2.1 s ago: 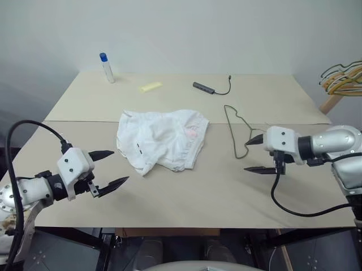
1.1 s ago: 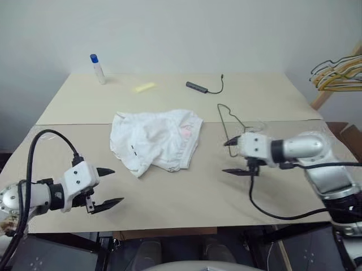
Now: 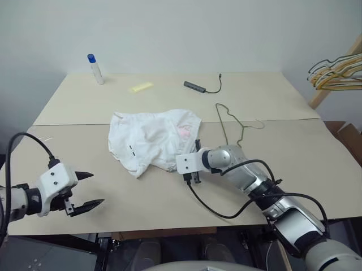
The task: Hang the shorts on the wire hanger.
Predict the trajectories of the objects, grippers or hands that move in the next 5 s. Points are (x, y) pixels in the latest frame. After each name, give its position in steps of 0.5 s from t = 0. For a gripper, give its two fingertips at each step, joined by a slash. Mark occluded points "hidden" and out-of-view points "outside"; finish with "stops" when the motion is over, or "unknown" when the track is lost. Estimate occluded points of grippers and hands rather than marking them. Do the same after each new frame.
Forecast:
white shorts: (153, 140) (153, 140) (153, 140) (154, 142) (154, 145) (159, 165) (158, 181) (158, 187) (158, 187) (157, 188) (154, 189)
green wire hanger: (234, 128) (233, 128) (232, 128) (232, 128) (232, 128) (231, 128) (229, 128) (229, 128) (229, 128) (225, 127) (214, 125)
left gripper: (94, 175)/(105, 199) (121, 170)/(133, 190) (135, 168)/(145, 183) (127, 171)/(133, 180) (109, 177)/(112, 182) (102, 210)/(103, 214) (100, 245)/(101, 250) (98, 241)/(98, 258) (108, 195)/(111, 228) (126, 155)/(136, 183) (135, 154)/(145, 182)
right gripper: (184, 155)/(183, 171) (184, 155)/(183, 171) (183, 156)/(183, 170) (192, 157)/(192, 168) (206, 158)/(206, 164) (222, 181)/(223, 185) (225, 196)/(226, 200) (225, 191)/(230, 204) (227, 159)/(230, 179) (231, 137)/(222, 144) (236, 141)/(231, 145)

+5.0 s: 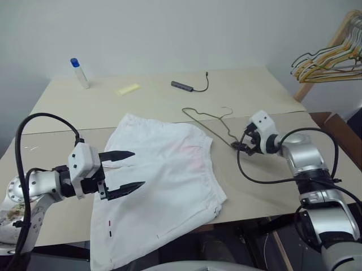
green wire hanger: (214, 125) (214, 125) (214, 125) (216, 121) (205, 97) (178, 82) (166, 81) (158, 78) (146, 76) (143, 77) (144, 78)
left gripper: (135, 154)/(145, 182) (140, 153)/(150, 181) (143, 152)/(154, 181) (143, 139)/(158, 163) (151, 105)/(160, 114) (149, 81)/(152, 81) (142, 76)/(144, 77) (131, 73)/(134, 75) (114, 69)/(116, 71) (103, 71)/(106, 73) (105, 73)/(108, 75)
right gripper: (236, 141)/(231, 145) (230, 139)/(225, 142) (225, 140)/(223, 143) (228, 139)/(226, 141) (221, 129)/(219, 131) (205, 124)/(203, 127) (198, 125)/(196, 128) (207, 127)/(202, 143) (208, 134)/(204, 157) (189, 143)/(190, 157) (180, 145)/(180, 155)

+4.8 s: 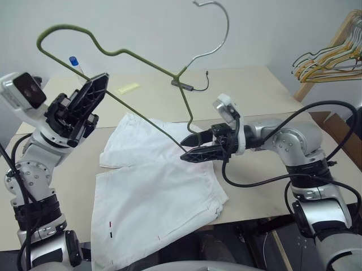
white shorts: (154, 189) (154, 189) (154, 189) (153, 190) (151, 190) (151, 190) (152, 190) (155, 189) (156, 186) (158, 179) (155, 181)
green wire hanger: (146, 78) (142, 79) (159, 71) (194, 109) (229, 148) (247, 169) (240, 167) (228, 155) (220, 144) (208, 128) (188, 127)
left gripper: (106, 73)/(109, 75) (104, 72)/(107, 75) (144, 108)/(153, 121) (149, 122)/(158, 139) (155, 135)/(164, 158) (157, 144)/(166, 168) (158, 145)/(167, 169) (159, 146)/(169, 171) (159, 142)/(169, 167) (150, 115)/(162, 142) (142, 105)/(146, 134)
right gripper: (180, 143)/(180, 158) (180, 147)/(179, 150) (183, 137)/(182, 139) (215, 163)/(214, 166) (246, 189)/(245, 192) (261, 203)/(260, 206) (261, 204)/(260, 207) (248, 186)/(247, 189) (240, 174)/(240, 177) (232, 160)/(231, 163) (220, 155)/(219, 158)

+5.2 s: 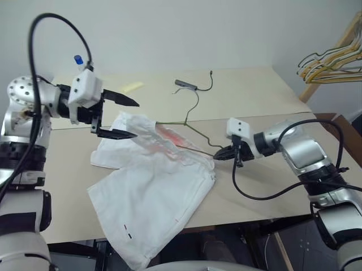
white shorts: (152, 183) (149, 183) (148, 186) (146, 185) (144, 182) (141, 181) (144, 181) (154, 179) (164, 181) (161, 175) (162, 175)
green wire hanger: (178, 132) (171, 135) (167, 138) (166, 133) (164, 122) (163, 116) (160, 119) (155, 125) (156, 133) (158, 131) (160, 129)
left gripper: (140, 106)/(137, 136) (147, 122)/(145, 136) (147, 128)/(150, 135) (145, 122)/(149, 130) (141, 113)/(145, 120) (140, 107)/(144, 115) (135, 112)/(140, 119) (127, 119)/(132, 126) (127, 124)/(132, 132) (131, 123)/(135, 130) (132, 121)/(136, 129)
right gripper: (214, 155)/(213, 158) (210, 156)/(209, 159) (210, 157)/(209, 160) (216, 142)/(211, 154) (233, 138)/(221, 151) (203, 164)/(195, 171) (204, 163)/(202, 165) (218, 150)/(217, 152) (226, 139)/(225, 141) (204, 131)/(202, 134) (200, 125)/(195, 136)

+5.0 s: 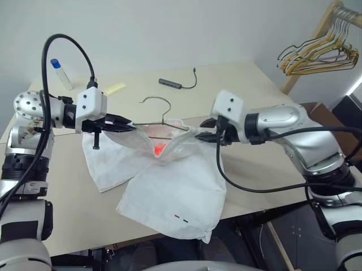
white shorts: (162, 175) (162, 175) (164, 175) (164, 171) (211, 163) (284, 145) (316, 138) (325, 144) (330, 146) (330, 146) (335, 150)
green wire hanger: (160, 129) (162, 129) (164, 127) (171, 120) (236, 115) (323, 97) hidden hidden hidden hidden hidden
left gripper: (132, 121)/(136, 129) (134, 121)/(139, 129) (136, 115)/(140, 126) (139, 87)/(144, 120) (139, 85)/(149, 117) (154, 81)/(164, 115) (164, 85)/(173, 120) (169, 93)/(178, 127) (169, 91)/(178, 127) (166, 92)/(175, 128) (148, 105)/(159, 134)
right gripper: (200, 125)/(195, 136) (199, 128)/(192, 143) (193, 136)/(190, 139) (197, 133)/(195, 135) (253, 133)/(252, 136) (324, 118)/(323, 121) outside outside outside outside (320, 58)/(298, 65)

